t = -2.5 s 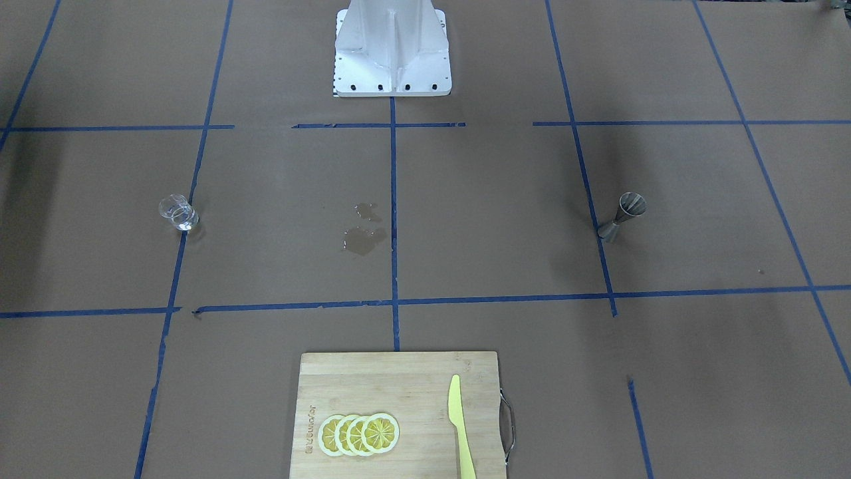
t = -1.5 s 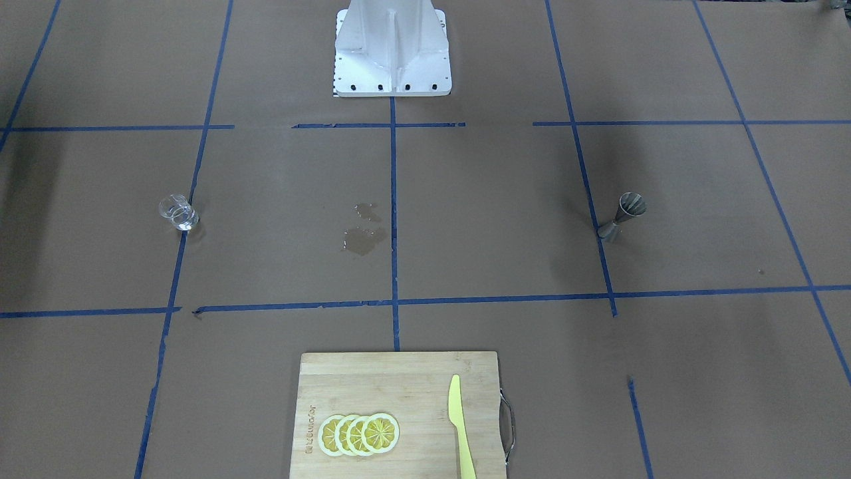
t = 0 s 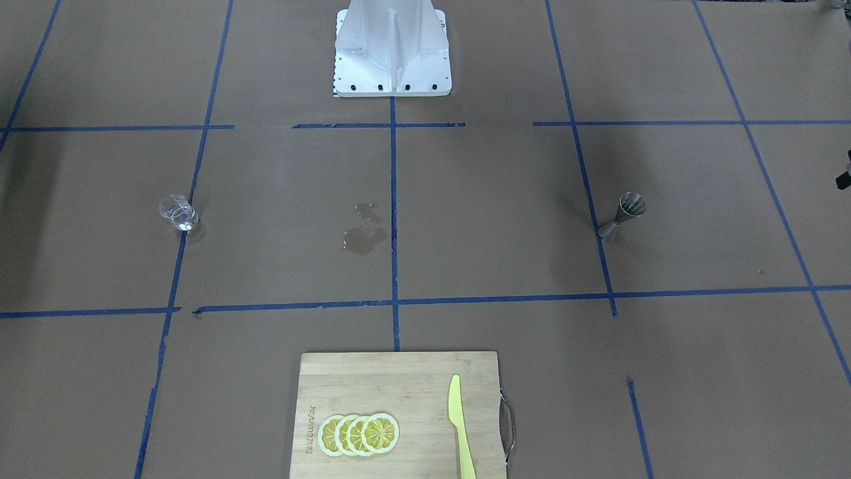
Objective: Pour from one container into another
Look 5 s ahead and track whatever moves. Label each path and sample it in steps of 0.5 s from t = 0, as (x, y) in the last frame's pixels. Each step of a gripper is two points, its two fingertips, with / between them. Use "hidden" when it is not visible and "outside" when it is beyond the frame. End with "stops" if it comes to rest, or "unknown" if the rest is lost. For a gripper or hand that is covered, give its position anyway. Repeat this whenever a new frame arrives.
robot's left gripper: outside/(837, 186) (784, 222)/(736, 207) (713, 189)/(668, 178) (672, 173)/(628, 165) (666, 176)/(621, 173) (649, 190)/(605, 189) (647, 201)/(603, 202) (642, 210)/(600, 211) (637, 217)/(596, 219) stops

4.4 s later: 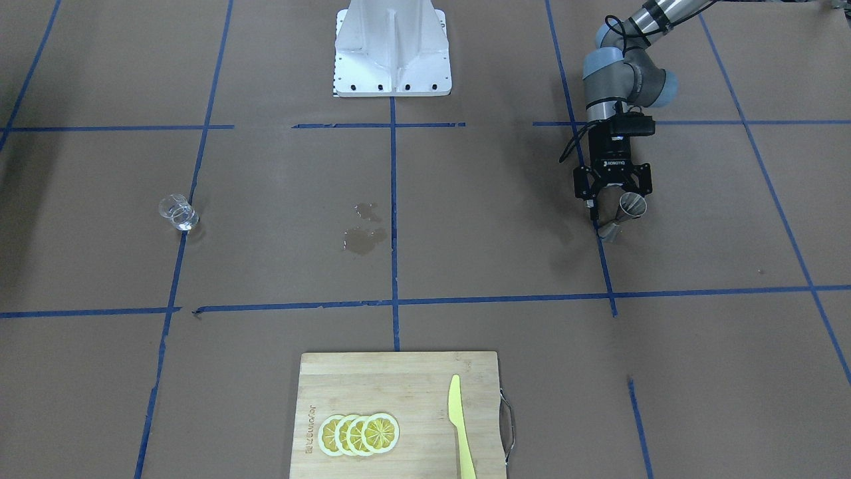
steel jigger: (622, 216) (622, 216) (622, 216) (622, 216) (622, 216) (622, 215) (621, 210) (620, 205) (616, 200) (589, 193) (566, 189)
robot's left gripper: (635, 219)/(597, 221) (633, 221)/(599, 222) (631, 221)/(597, 222) (635, 222)/(599, 223) (638, 224)/(602, 225) (635, 226)/(605, 227) (625, 228)/(615, 228) (625, 222)/(614, 222) (617, 215)/(606, 214) (594, 211)/(583, 209) (557, 204)/(546, 201)

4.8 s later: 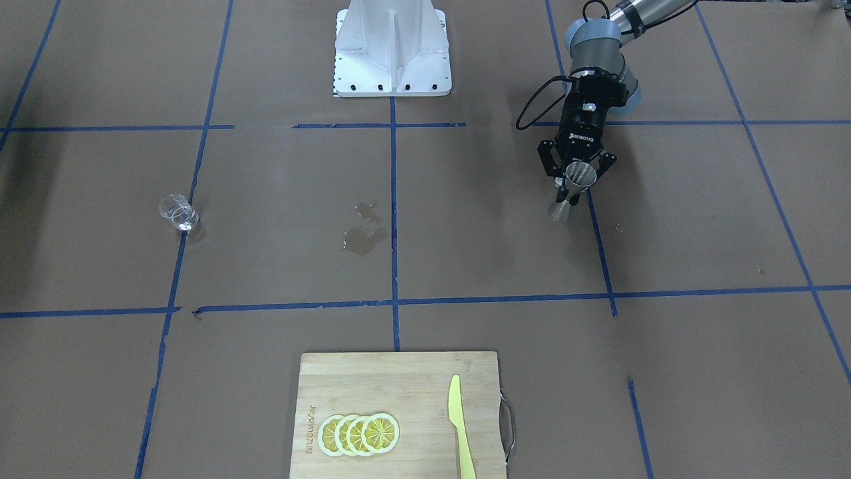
steel jigger: (573, 189) (556, 188) (538, 188) (523, 188) stops
robot's left gripper: (572, 205)/(561, 202) (543, 204)/(532, 201) (528, 204)/(517, 201) (524, 203)/(513, 200) stops
robot's right gripper: outside outside (25, 231)/outside (93, 196)/(46, 209) (150, 179)/(105, 189) (186, 166)/(135, 171) (198, 177)/(150, 180) (198, 185)/(151, 187) (205, 195)/(160, 196) (205, 201)/(161, 201) (204, 215)/(160, 214)

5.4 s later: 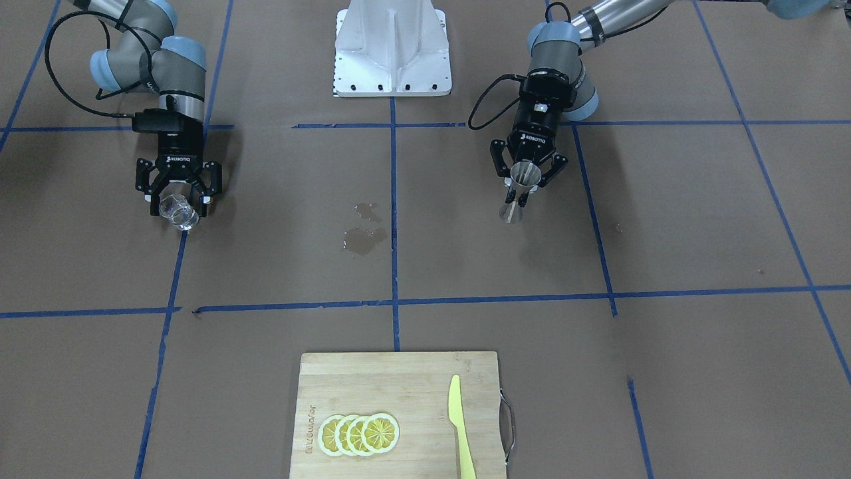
steel jigger: (520, 190) (520, 190) (517, 189) (512, 187) (507, 186) (484, 184) (451, 183) (417, 182) (406, 177) (395, 172) (384, 168)
small clear glass cup: (178, 213) (177, 212) (182, 211) (191, 210) (200, 209) (235, 192) (286, 164) (336, 137) (343, 132) (350, 128) (356, 124)
robot's left gripper: (522, 206)/(510, 203) (522, 206)/(510, 203) (521, 205)/(510, 202) (521, 204)/(510, 201) (515, 202)/(503, 199) (489, 203)/(478, 199) (449, 201)/(439, 196) (418, 198)/(409, 192) (403, 190)/(396, 183) (387, 183)/(380, 176) (384, 184)/(377, 177)
robot's right gripper: (201, 220)/(157, 218) (201, 222)/(159, 221) (197, 225)/(162, 224) (197, 230)/(171, 229) (210, 231)/(183, 231) (255, 211)/(226, 214) (319, 188)/(290, 193) (357, 152)/(326, 158) (373, 135)/(341, 139) stops

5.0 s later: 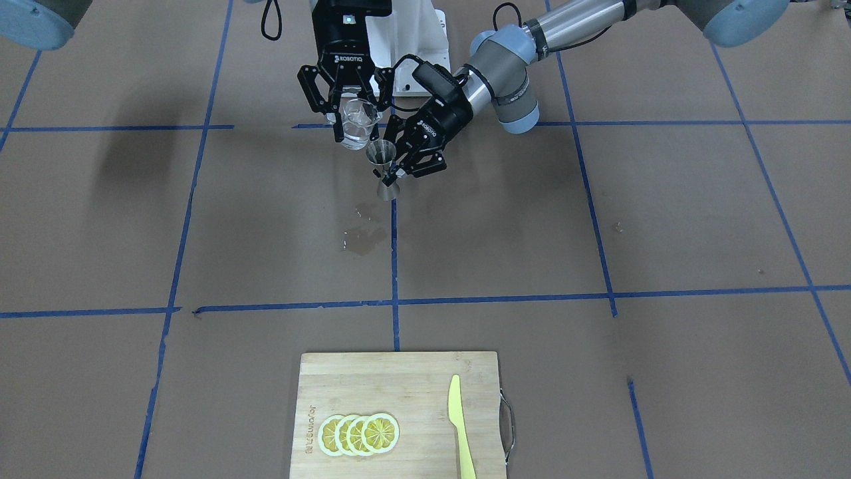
robot's right gripper: (374, 141)/(343, 143) (375, 143)/(345, 143) (369, 148)/(340, 146) (362, 150)/(335, 148) (361, 149)/(335, 146) (359, 149)/(335, 145) (356, 149)/(333, 145) (351, 148)/(330, 144) (347, 144)/(326, 139) stops

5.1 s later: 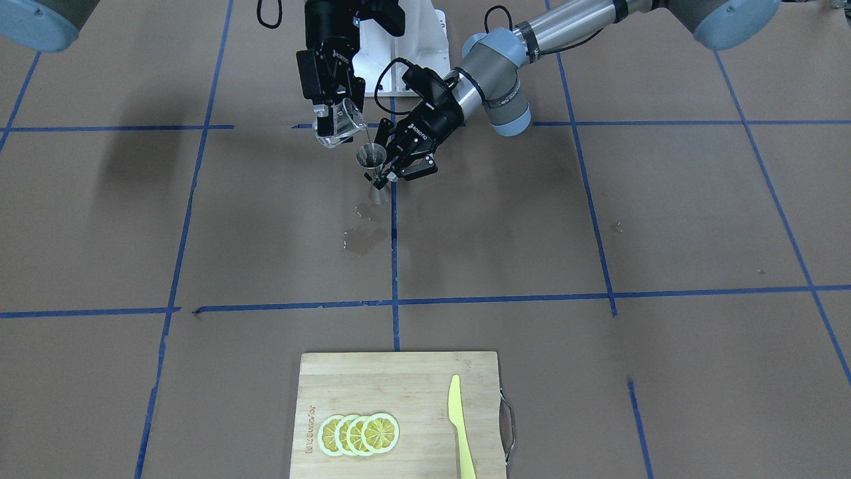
steel jigger: (374, 172) (372, 169) (372, 169) (371, 168) (370, 167) (369, 166) (369, 165) (369, 166) (373, 169) (411, 172) (476, 176)
small clear glass cup: (342, 122) (340, 122) (339, 122) (339, 122) (339, 122) (339, 122) (339, 122) (338, 121) (335, 115) (307, 122) (259, 140)
robot's left gripper: (375, 187)/(368, 180) (374, 185)/(367, 178) (373, 185)/(366, 178) (372, 184)/(365, 177) (370, 183)/(363, 176) (369, 183)/(362, 176) (369, 182)/(361, 175) (368, 182)/(361, 175) (371, 184)/(364, 178) (386, 191)/(378, 184) (435, 192)/(425, 185)
robot's right gripper: (345, 144)/(327, 138) (344, 144)/(326, 138) (343, 144)/(326, 138) (343, 144)/(326, 138) (342, 144)/(326, 137) (341, 144)/(326, 137) (342, 144)/(327, 136) (345, 143)/(326, 136) (347, 135)/(320, 130) (340, 139)/(307, 138) (289, 159)/(254, 160)

